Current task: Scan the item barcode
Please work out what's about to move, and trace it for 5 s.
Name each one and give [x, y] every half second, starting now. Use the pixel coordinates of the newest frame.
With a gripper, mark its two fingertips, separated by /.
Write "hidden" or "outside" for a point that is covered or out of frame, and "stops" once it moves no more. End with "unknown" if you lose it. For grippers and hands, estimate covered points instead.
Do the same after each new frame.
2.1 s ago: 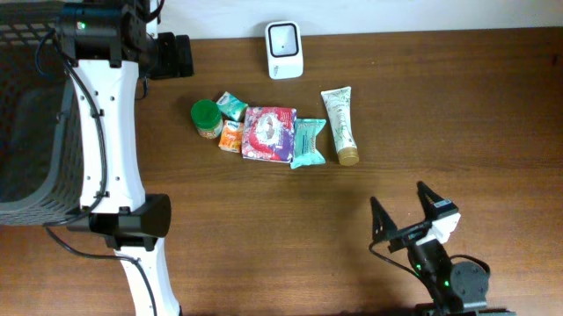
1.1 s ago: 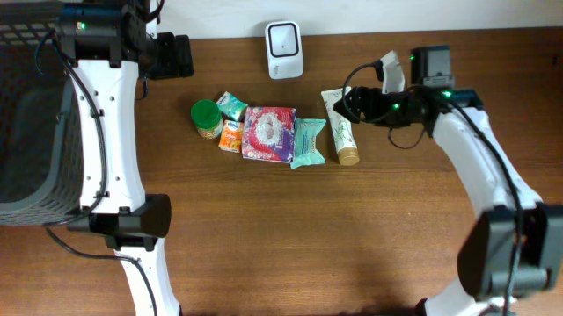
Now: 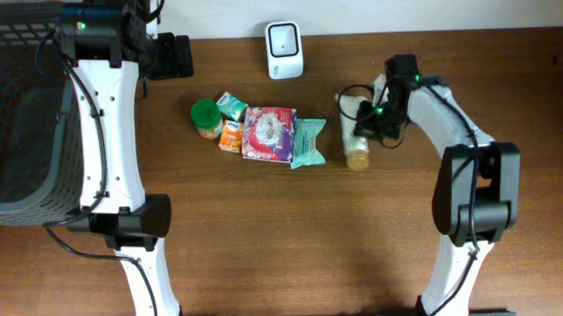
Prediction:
white tube with gold cap: [354, 130] [360, 136] [367, 143] [375, 148] [383, 147] [362, 154] [360, 153] [355, 153] [349, 154] [344, 155] [342, 155]
robot's right gripper: [351, 132]/[351, 133] [363, 152]/[391, 151] [381, 136]/[408, 149] [374, 146]/[374, 146] [387, 146]/[387, 146] [341, 134]/[382, 127] [357, 142]/[364, 141] [374, 138]/[374, 138] [362, 148]/[362, 149] [341, 149]/[341, 149] [340, 134]/[357, 134]

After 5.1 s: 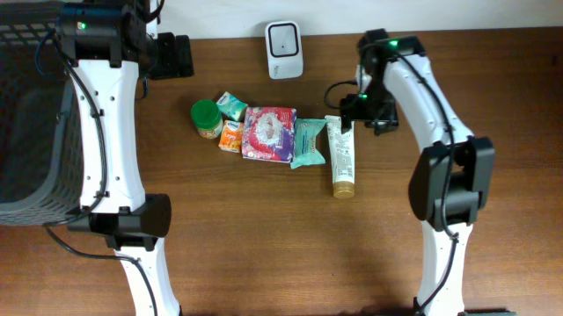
white tube with gold cap: [341, 155] [339, 155] [346, 148] [359, 144] [364, 143] [356, 144] [350, 147] [353, 148] stops
robot's right gripper: [344, 132]/[372, 133] [336, 160]/[342, 162] [396, 138]/[397, 138] [351, 137]/[374, 135] [376, 136]/[376, 136] [355, 140]/[355, 140] [346, 130]/[357, 131] [349, 151]/[349, 151] [369, 135]/[369, 135] [367, 142]/[367, 142] [355, 147]/[355, 147]

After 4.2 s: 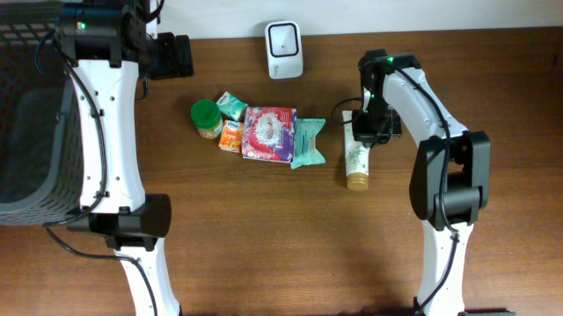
white tube with gold cap: [356, 149] [355, 150] [354, 151] [353, 150] [356, 147] [347, 136] [358, 145] [358, 145] [369, 140] [380, 135] [373, 133]
robot's right gripper: [367, 147]/[367, 147] [364, 137]/[364, 137] [354, 148]/[354, 148] [333, 150]/[358, 144] [350, 153]/[360, 150] [346, 134]/[349, 134] [366, 144]/[378, 151] [339, 131]/[379, 133] [361, 148]/[363, 148] [347, 122]/[348, 123] [358, 133]/[371, 133]

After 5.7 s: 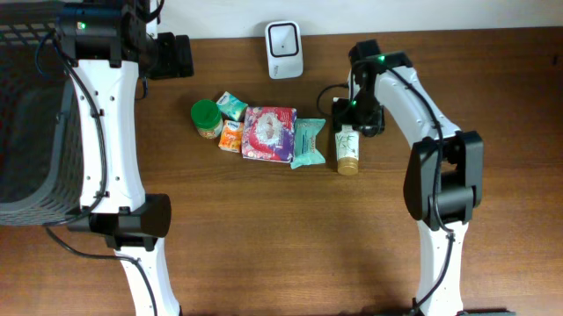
white tube with gold cap: [347, 135] [362, 121] [399, 88] [435, 55] [505, 79] [551, 126] [547, 130] stops
robot's right gripper: [335, 131]/[361, 133] [347, 131]/[347, 131] [297, 19]/[298, 18] [316, 29]/[316, 29] [535, 95]/[536, 95] [535, 121]/outside [409, 55]/[427, 58] [302, 134]/[332, 137] [306, 142]/[319, 146] [333, 149]/[336, 149] [314, 141]/[331, 143]

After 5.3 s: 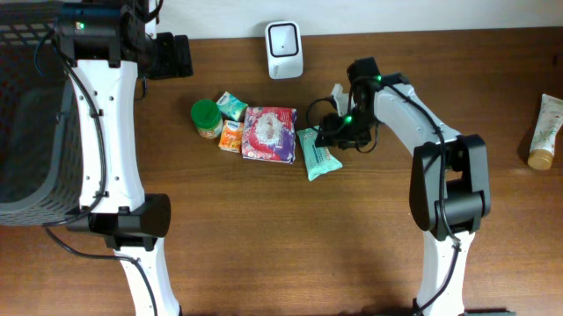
teal wipes pack: [318, 153] [354, 136] [410, 158] [391, 153] [365, 152] [339, 150] [330, 150] [330, 150] [330, 150] [326, 150] [332, 146]
red and purple pack: [268, 134] [268, 134] [268, 134] [268, 134] [268, 134] [268, 134] [258, 138] [246, 143] stops
jar with green lid: [207, 118] [207, 118] [207, 118] [207, 118] [207, 118] [207, 118] [200, 117] [192, 114] stops
small orange packet: [231, 136] [231, 136] [231, 136] [231, 136] [231, 136] [231, 136] [223, 134] [214, 131] stops
robot's right gripper: [317, 144]/[337, 145] [352, 130]/[352, 130] [397, 150]/[408, 148] [367, 107]/[390, 105] [376, 150]/[381, 151] [321, 136]/[340, 133] [292, 132]/[294, 132] [285, 127]/[307, 128] [343, 144]/[379, 151] [327, 144]/[343, 153] [342, 148]/[344, 149]

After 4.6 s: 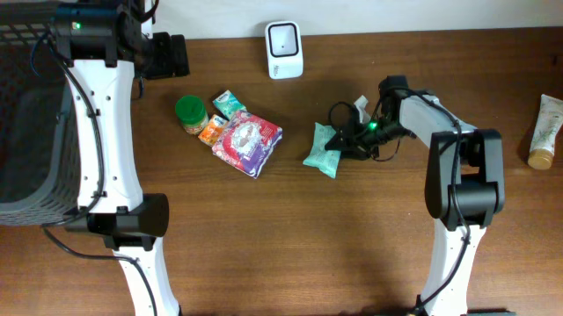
teal wipes pack: [325, 150] [333, 144] [341, 141] [348, 138] [354, 133] [356, 126] [358, 125] [360, 126] [357, 126] [357, 126] [327, 91]
robot's right gripper: [328, 149]/[336, 155] [343, 140]/[350, 140] [323, 141]/[345, 135] [337, 163]/[357, 158] [329, 153]/[349, 158] [389, 123]/[410, 133] [355, 111]/[366, 134] [351, 118]/[370, 130] [357, 114]/[379, 125] [352, 116]/[371, 128] [346, 102]/[346, 102]

